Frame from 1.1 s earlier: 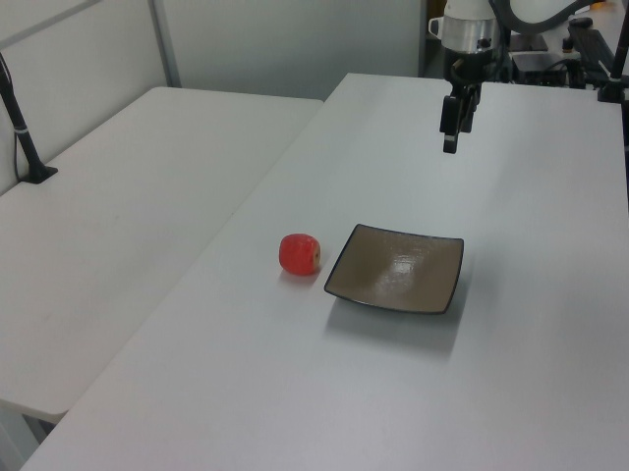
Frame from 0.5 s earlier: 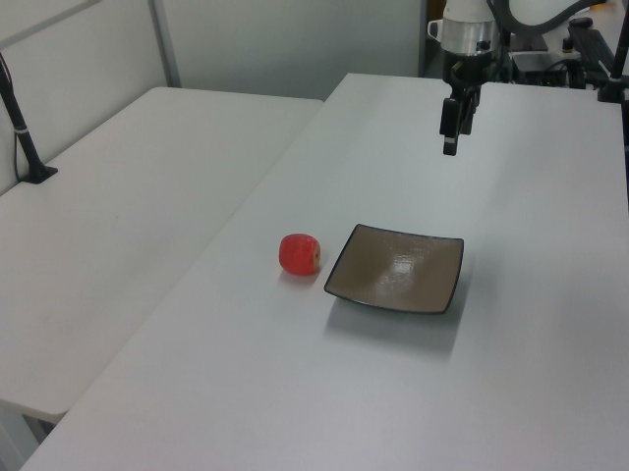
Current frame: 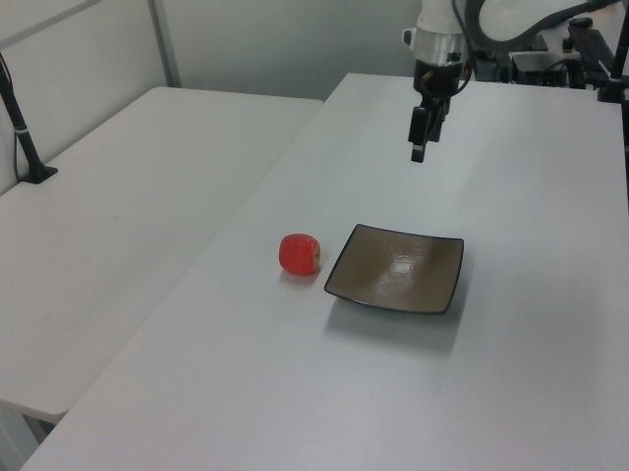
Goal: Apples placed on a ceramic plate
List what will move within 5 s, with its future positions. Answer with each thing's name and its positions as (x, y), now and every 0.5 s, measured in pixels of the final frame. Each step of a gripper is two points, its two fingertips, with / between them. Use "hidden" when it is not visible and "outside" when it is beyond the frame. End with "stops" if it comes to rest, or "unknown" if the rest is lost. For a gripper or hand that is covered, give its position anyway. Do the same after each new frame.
red apple: (300, 254) (300, 254) (300, 254) (300, 254) (300, 254) (300, 254) (299, 251) (295, 241) (323, 209) (361, 226) (370, 263)
gripper: (434, 144)/(419, 162) (379, 155)/(361, 173) (340, 194)/(318, 213) (328, 210)/(305, 231) (318, 224)/(296, 246) (314, 232)/(292, 254) (311, 240)/(295, 260) (307, 232)/(291, 250) (324, 188)/(309, 204) (379, 200)/(364, 225) (381, 200)/(366, 228)

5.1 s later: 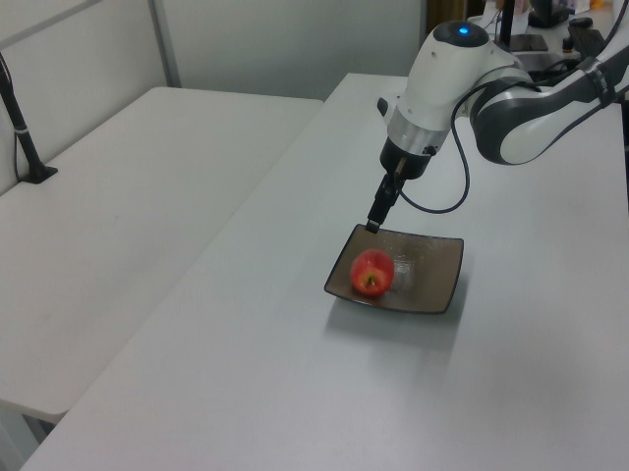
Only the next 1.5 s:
gripper: (385, 202)/(370, 230) (436, 197)/(423, 226) (460, 146)/(448, 167) (462, 135)/(452, 153)

